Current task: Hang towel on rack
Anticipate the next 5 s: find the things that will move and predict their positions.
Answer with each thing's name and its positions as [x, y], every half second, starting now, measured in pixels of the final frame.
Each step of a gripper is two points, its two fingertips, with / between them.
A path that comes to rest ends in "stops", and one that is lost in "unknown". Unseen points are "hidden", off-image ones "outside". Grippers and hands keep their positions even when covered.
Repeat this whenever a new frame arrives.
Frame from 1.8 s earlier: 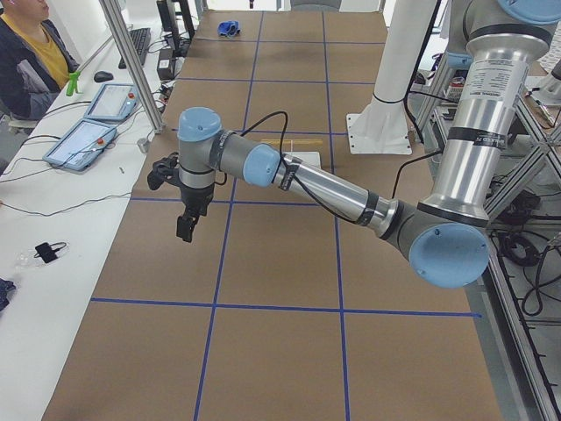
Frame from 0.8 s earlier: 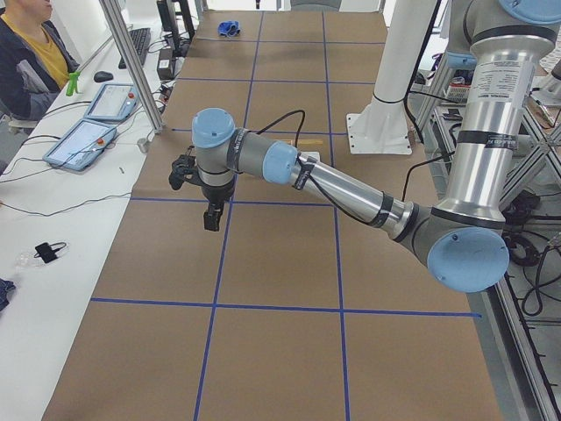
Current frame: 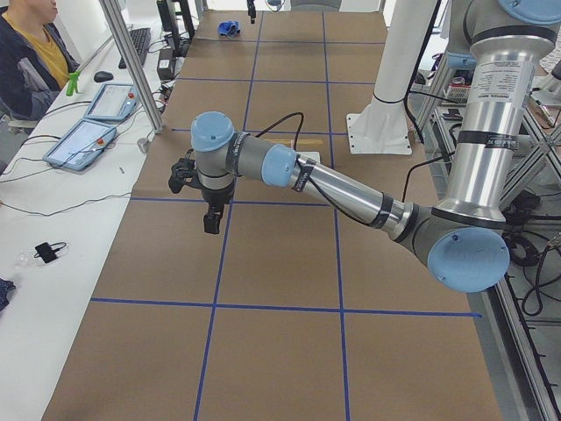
robot's left gripper: [215, 232]/[225, 205] [215, 235]/[224, 208] [211, 241]/[221, 214] [210, 243]/[220, 216] [210, 243]/[220, 216] [210, 242]/[220, 215] [210, 242]/[220, 215] [210, 243]/[220, 216] [210, 243]/[220, 216] [210, 243]/[220, 215] [210, 238]/[220, 211]
robot's right gripper: [252, 25]/[249, 18] [243, 25]/[236, 17] [238, 24]/[230, 17] [242, 31]/[234, 26] [236, 28]/[235, 28] [232, 26]/[229, 24] [238, 30]/[226, 22] [240, 33]/[229, 27] [236, 32]/[234, 31] [234, 31]/[234, 31] [232, 29]/[231, 29]

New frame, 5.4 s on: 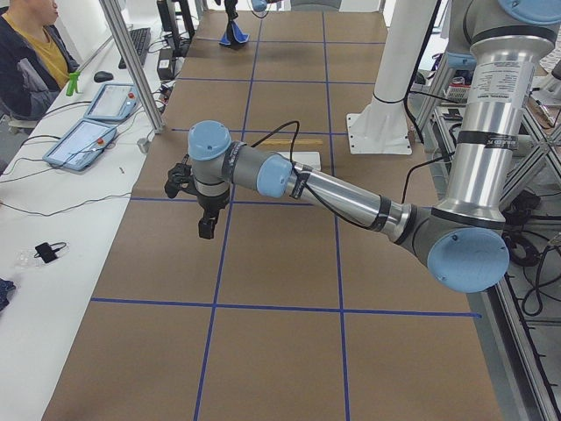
blue towel: [233, 35] [241, 43] [249, 51] [256, 58] hidden hidden hidden hidden hidden hidden hidden
robot's left gripper: [210, 236]/[220, 209] [205, 223]/[214, 196] [211, 180]/[211, 155] [237, 127]/[224, 107] [263, 96]/[246, 80] [263, 88]/[245, 73] [262, 81]/[243, 67] [265, 79]/[247, 65] [265, 80]/[247, 66] [268, 82]/[251, 69] [263, 79]/[257, 74]
robot's right gripper: [229, 26]/[229, 26] [236, 26]/[236, 25] [247, 35]/[247, 35] [252, 41]/[252, 41] [250, 48]/[250, 48] [251, 55]/[251, 54] [257, 63]/[257, 62] stops

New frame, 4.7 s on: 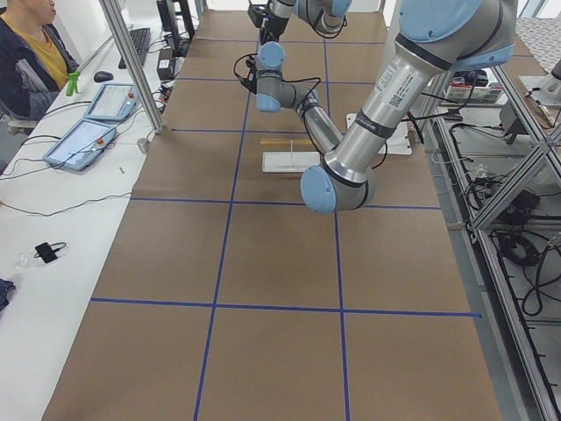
blue towel: hidden hidden hidden hidden hidden hidden [285, 137] [284, 144] [283, 147] stops
robot's left gripper: [267, 81]/[253, 71] [261, 77]/[260, 76] [260, 76]/[260, 76] [267, 82]/[267, 82] [284, 109]/[284, 109] [281, 122]/[281, 122] [279, 134]/[279, 134] [279, 144]/[276, 135] [279, 159]/[273, 136] [262, 161]/[255, 137] [223, 182]/[217, 155]
robot's right gripper: [261, 61]/[261, 61] [261, 61]/[261, 61] [265, 62]/[261, 56] [281, 49]/[272, 36] [281, 38]/[274, 25] [276, 32]/[271, 20] [273, 28]/[270, 16] [272, 27]/[269, 14] [271, 25]/[269, 12] [269, 21]/[268, 9] [261, 15]/[262, 4]

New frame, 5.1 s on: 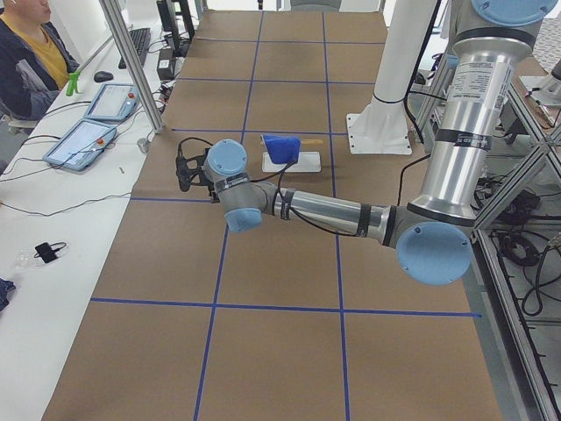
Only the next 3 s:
robot's left gripper: [212, 192]/[208, 164] [177, 229]/[182, 200] [169, 259]/[182, 233] [187, 256]/[200, 230] [197, 244]/[210, 218] stops

